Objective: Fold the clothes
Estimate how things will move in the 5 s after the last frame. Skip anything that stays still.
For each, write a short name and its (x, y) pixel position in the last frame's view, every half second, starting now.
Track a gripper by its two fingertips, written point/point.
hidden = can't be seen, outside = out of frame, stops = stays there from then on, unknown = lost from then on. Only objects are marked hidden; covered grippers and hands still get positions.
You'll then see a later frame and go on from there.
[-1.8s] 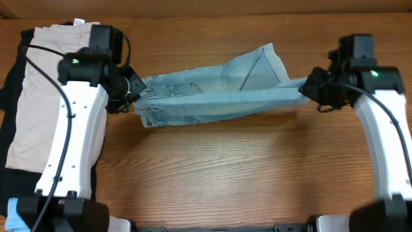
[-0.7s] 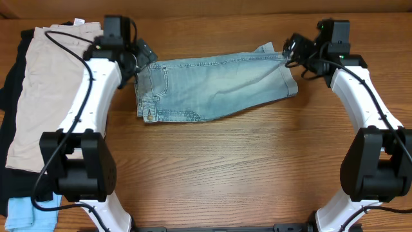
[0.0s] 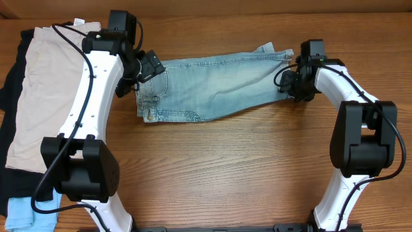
light blue denim shorts: (212, 86) (216, 88) (226, 96) (235, 102) (232, 102) (224, 101) (216, 101) (227, 102) (238, 103) (252, 106) (259, 107)
robot's left gripper: (131, 89)/(158, 72) (129, 97)/(158, 82) (129, 91)/(160, 83) (133, 93)/(161, 92) (146, 100)/(170, 100) (159, 104)/(160, 104) (147, 89)/(148, 89) (166, 78)/(167, 78) (215, 77)/(216, 77) (261, 77)/(262, 77) (267, 88)/(268, 88)
robot's right gripper: (281, 88)/(296, 94) (295, 103)/(296, 103) (304, 112)/(331, 124) (300, 92)/(326, 101) (301, 91)/(325, 99) (302, 75)/(320, 81) (291, 89)/(291, 89) (283, 113)/(283, 113) (283, 118)/(283, 118) (282, 118)/(282, 118) (289, 90)/(289, 90)

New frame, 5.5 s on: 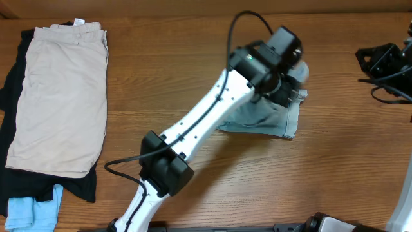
light blue denim shorts: (264, 106) (264, 106) (264, 106) (264, 106) (261, 106) (252, 102) (286, 77) (333, 61) (350, 50) (346, 44) (345, 44)
robot's left gripper: (271, 89)/(298, 101) (251, 73)/(283, 82) (243, 100)/(271, 114) (230, 113)/(255, 128) (230, 65)/(263, 75) (200, 66)/(233, 75) (191, 65)/(226, 68) (194, 54)/(229, 53) (198, 48)/(233, 47) (197, 51)/(232, 50) (197, 52)/(232, 51)
robot's right gripper: (358, 54)/(359, 56) (332, 79)/(340, 86) (323, 76)/(342, 90) (315, 90)/(334, 104) (281, 111)/(304, 121) (272, 112)/(283, 116) (288, 96)/(290, 98) (361, 67)/(361, 70) (351, 63)/(352, 65) (340, 39)/(348, 62) (359, 26)/(375, 53)

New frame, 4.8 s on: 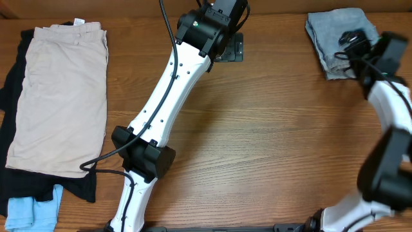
robot's left gripper: (197, 52)/(232, 51) (197, 52)/(232, 51) (197, 51)/(232, 51) (197, 51)/(232, 50) (197, 51)/(232, 51) (197, 52)/(232, 51) (197, 52)/(232, 51) (193, 50)/(228, 50) (152, 21)/(190, 25) (120, 83)/(156, 94) (118, 125)/(154, 135)
robot's right gripper: (347, 32)/(359, 57) (352, 48)/(371, 72) (345, 61)/(364, 85) (301, 75)/(337, 71) (283, 128)/(314, 120) (281, 137)/(312, 128) stops

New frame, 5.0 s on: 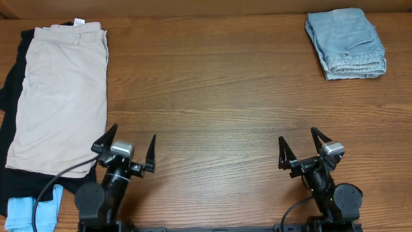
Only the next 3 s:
robot's left gripper: (118, 124)/(154, 135) (113, 133)/(148, 139) stops

